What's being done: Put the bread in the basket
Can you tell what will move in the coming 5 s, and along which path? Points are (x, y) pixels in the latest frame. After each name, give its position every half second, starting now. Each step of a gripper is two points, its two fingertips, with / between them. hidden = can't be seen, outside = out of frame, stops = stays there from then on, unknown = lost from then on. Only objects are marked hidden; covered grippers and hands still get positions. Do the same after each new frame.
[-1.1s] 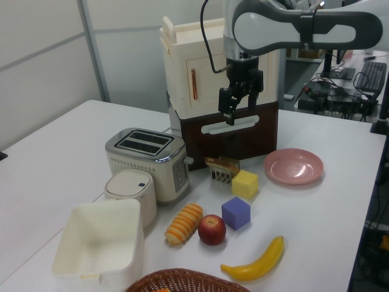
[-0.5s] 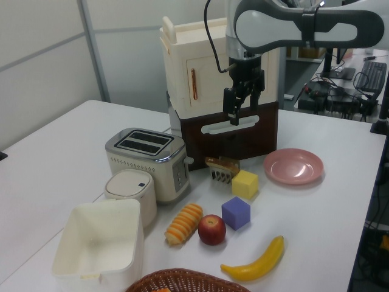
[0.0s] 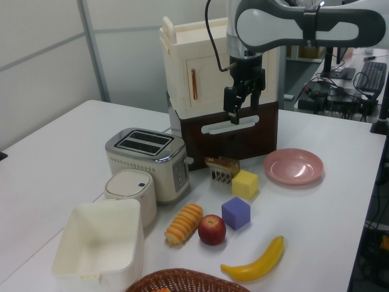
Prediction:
gripper: (254, 108)/(236, 123) (260, 115)/(242, 129) (243, 137)/(220, 150) (229, 161)/(198, 168) (214, 176)/(184, 177) (208, 186)/(178, 185) (202, 198)/(172, 197) (201, 204)/(171, 203) (200, 207)/(171, 207) (202, 212)/(172, 213) (203, 216)/(174, 217)

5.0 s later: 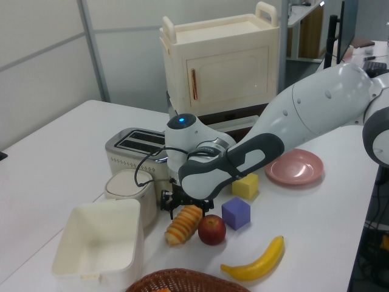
striped bread roll: (184, 224) (185, 224) (183, 221) (181, 197) (185, 208) (179, 248) (184, 284) (190, 291) (196, 291) stops
gripper: (203, 216)/(174, 217) (193, 218)/(181, 219) (189, 217)/(182, 218) (186, 190)/(178, 190) (197, 180)/(189, 182) (179, 229)/(171, 234) (190, 288)/outside (196, 281)/outside (199, 225)/(172, 253) (233, 129)/(208, 146) (247, 112)/(225, 128)

